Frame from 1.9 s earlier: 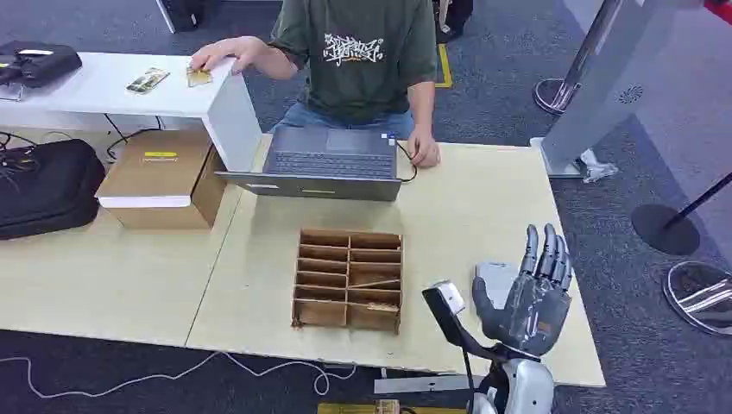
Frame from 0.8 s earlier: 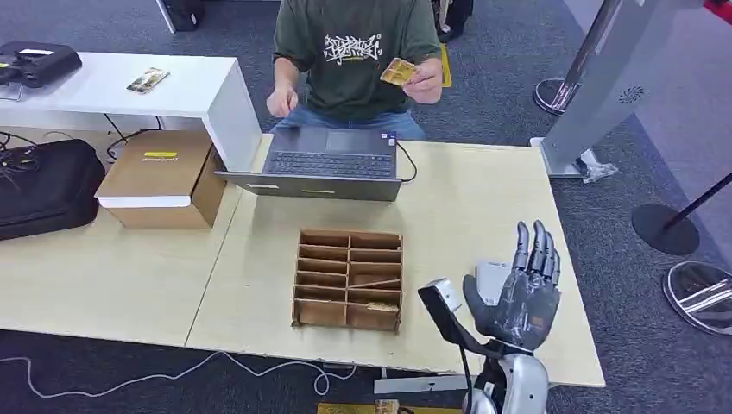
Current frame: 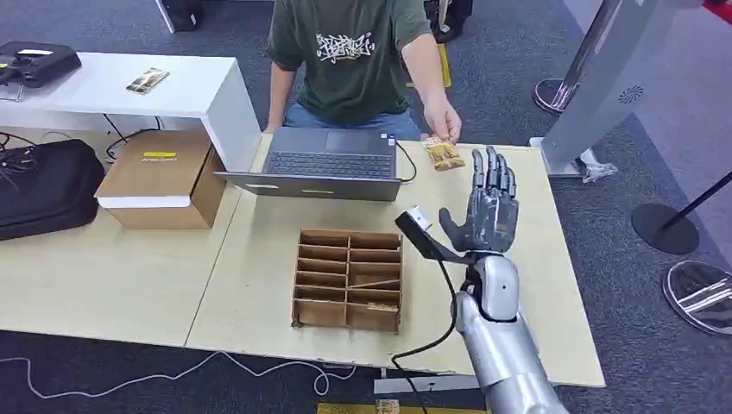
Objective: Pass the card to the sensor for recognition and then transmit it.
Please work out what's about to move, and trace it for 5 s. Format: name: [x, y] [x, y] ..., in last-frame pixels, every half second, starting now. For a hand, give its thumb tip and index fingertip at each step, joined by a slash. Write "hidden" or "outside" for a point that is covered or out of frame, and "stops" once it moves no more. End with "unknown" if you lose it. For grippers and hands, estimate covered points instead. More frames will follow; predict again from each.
yellow printed card: [444, 156] [450, 150] [448, 181] [455, 173] [461, 169] [468, 162] [474, 157] [477, 159] [479, 164] [477, 173] [481, 191]
robot hand: [443, 210]/[476, 151] [451, 196]/[477, 137] [450, 199]/[474, 140] [461, 186]/[489, 122] [463, 184]/[493, 117] [475, 173]/[489, 139] [484, 168]/[489, 153] [489, 170]/[496, 156] [493, 173]/[502, 161] [490, 181]/[502, 169] [490, 199]/[503, 186]
human hand on the right: [441, 140]/[453, 142] [448, 140]/[460, 142] [448, 165]/[459, 169] [454, 159]/[463, 165] [461, 156]/[470, 160] [469, 155]/[478, 157] [473, 157]/[483, 158] [468, 167]/[478, 171] [457, 182]/[466, 191] [429, 162]/[435, 170] [415, 146]/[418, 155]

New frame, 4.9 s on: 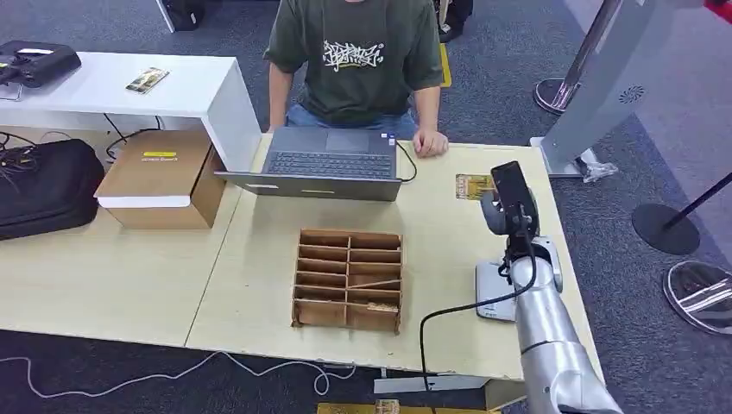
yellow printed card: [478, 186] [491, 207] [501, 240] [511, 256] [521, 272] [530, 285] [535, 288] [539, 292] [544, 291] [557, 276] [598, 230]
robot hand: [487, 194]/[501, 182] [500, 215]/[514, 202] [510, 248]/[524, 236] [521, 264]/[534, 252] [531, 280]/[545, 267] [541, 293]/[554, 281] [546, 296]/[559, 284] [551, 299]/[563, 287] [555, 298]/[567, 286] [566, 284]/[578, 272] [615, 247]/[627, 240]

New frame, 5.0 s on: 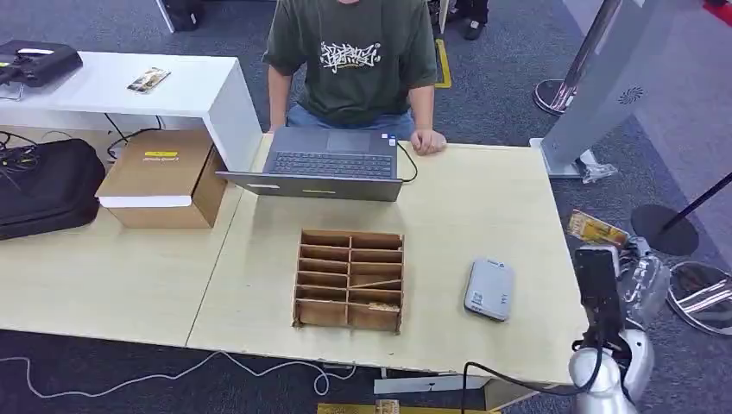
yellow printed card: [598, 230] [597, 214] [615, 186] [555, 157] [495, 128] [435, 99] [429, 97] [372, 88] [255, 73] [222, 71] [214, 73]
robot hand: [615, 247]/[627, 240] [611, 231]/[629, 223] [624, 204]/[643, 194] [564, 171]/[576, 159] [503, 139]/[510, 124] [443, 106]/[444, 89] [437, 105]/[436, 88] [429, 127]/[430, 69] [431, 142]/[424, 75] [459, 177]/[466, 113] [494, 218]/[519, 157]
human hand on the right: [412, 144]/[417, 153] [428, 135]/[432, 148] [428, 103]/[430, 112] [427, 102]/[429, 111] [425, 101]/[429, 109] [424, 99]/[428, 108] [420, 97]/[426, 104] [376, 87]/[370, 95] [265, 69]/[257, 78] [297, 86]/[292, 96] [369, 113]/[367, 123]

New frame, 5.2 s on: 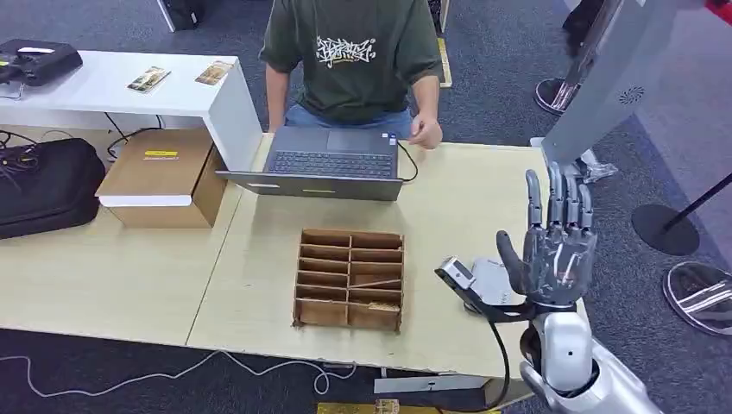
robot hand: [501, 233]/[531, 172] [500, 273]/[524, 209] [476, 313]/[501, 244] [445, 322]/[471, 254] [416, 332]/[441, 264] [396, 343]/[412, 277] [384, 338]/[400, 272] [375, 329]/[389, 260] [369, 327]/[379, 261] [372, 332]/[380, 265] [376, 325]/[383, 256]
human hand on the right: [413, 128]/[409, 140] [426, 148]/[429, 158] [424, 149]/[428, 159] [424, 148]/[427, 158] [423, 148]/[427, 158] [423, 148]/[427, 158] [416, 134]/[421, 144] [399, 134]/[409, 143] stops

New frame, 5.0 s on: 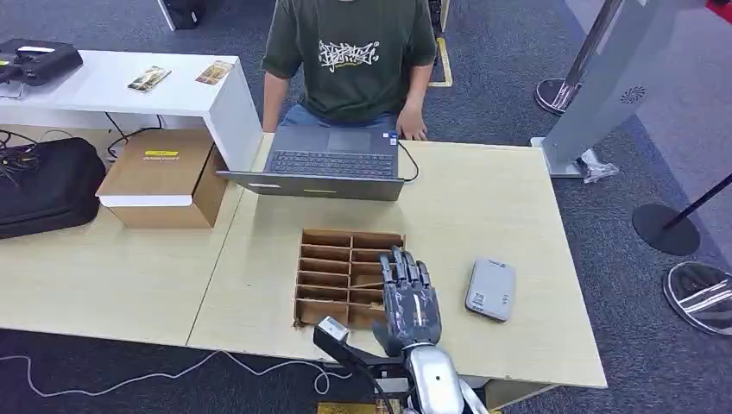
wooden card organizer: [349, 280] [349, 280] [349, 280] [349, 280] [349, 280] [349, 280] [349, 280] [349, 281] [351, 287] [355, 299] [355, 299]
yellow printed card: [374, 285] [374, 285] [374, 285] [374, 285] [374, 285] [374, 285] [374, 285] [376, 289] [387, 306] [388, 311] [395, 300]
beige printed card: [382, 308] [382, 308] [382, 308] [382, 308] [382, 308] [382, 308] [382, 308] [382, 308] [384, 310] [375, 312] [346, 305]
robot hand: [376, 325]/[383, 256] [377, 328]/[385, 260] [377, 331]/[385, 263] [378, 332]/[385, 265] [378, 335]/[384, 269] [377, 334]/[384, 268] [377, 334]/[384, 268] [379, 331]/[384, 273] [385, 319]/[382, 295] [389, 318]/[387, 295] [398, 306]/[398, 281]
human hand on the right: [397, 130]/[408, 141] [396, 130]/[408, 141] [396, 130]/[408, 141] [398, 131]/[409, 141] [400, 134]/[409, 142] [399, 134]/[409, 142] [399, 134]/[409, 142] [399, 134]/[409, 142] [399, 134]/[409, 142] [402, 132]/[411, 141] [414, 124]/[418, 134]

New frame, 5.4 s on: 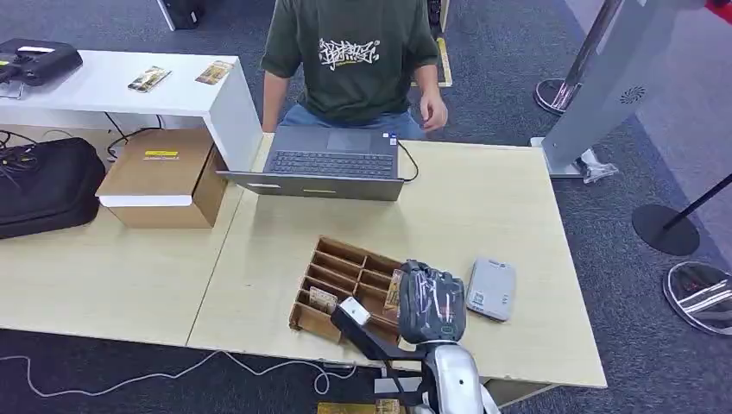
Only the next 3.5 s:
yellow printed card: [400, 292] [450, 270] [549, 286] [509, 218] [470, 151] [430, 84] [429, 79] [435, 76]
robot hand: [406, 297]/[407, 270] [460, 277]/[469, 254] [563, 292]/[578, 272] [520, 224]/[533, 203] [477, 156]/[488, 133] [435, 88]/[444, 64] [433, 83]/[440, 58] [428, 85]/[458, 25]
human hand on the right: [423, 117]/[424, 129] [416, 141]/[420, 153] [407, 145]/[411, 156] [411, 130]/[417, 137] [415, 114]/[424, 119] [419, 98]/[431, 101] [418, 91]/[430, 91] [425, 86]/[436, 86]

